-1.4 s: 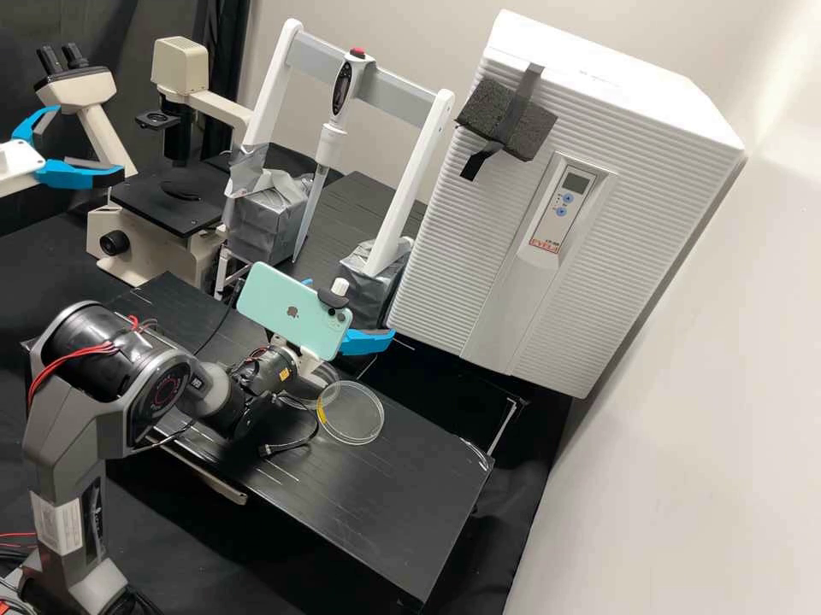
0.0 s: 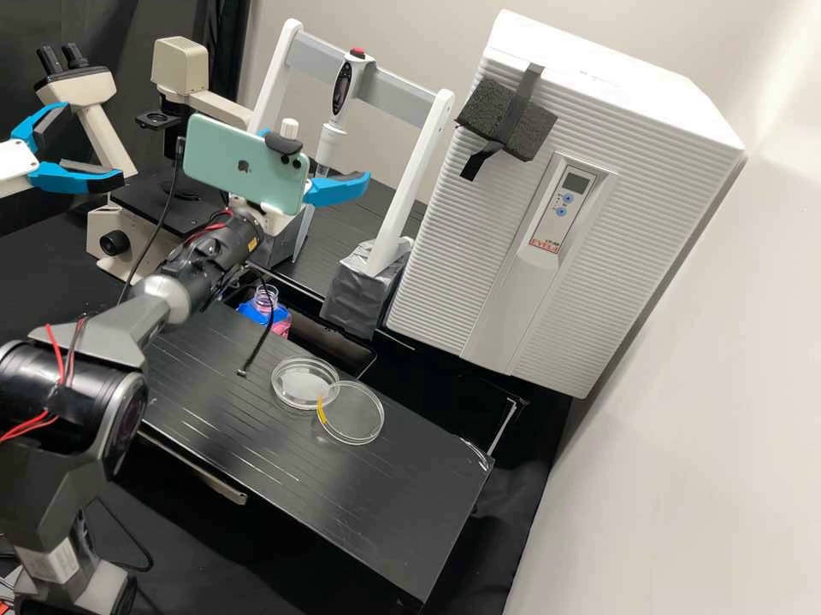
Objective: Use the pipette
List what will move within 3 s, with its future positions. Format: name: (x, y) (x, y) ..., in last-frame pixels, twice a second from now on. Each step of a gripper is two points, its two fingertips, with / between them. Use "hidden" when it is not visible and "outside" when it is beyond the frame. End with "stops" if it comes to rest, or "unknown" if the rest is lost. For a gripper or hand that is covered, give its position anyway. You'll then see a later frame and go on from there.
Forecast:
robot's right gripper: (364, 180)/(266, 135) (343, 146)/(315, 134) (347, 139)/(318, 128) (355, 145)/(327, 133) (357, 144)/(329, 132) (351, 139)/(323, 127) (347, 138)/(319, 126)

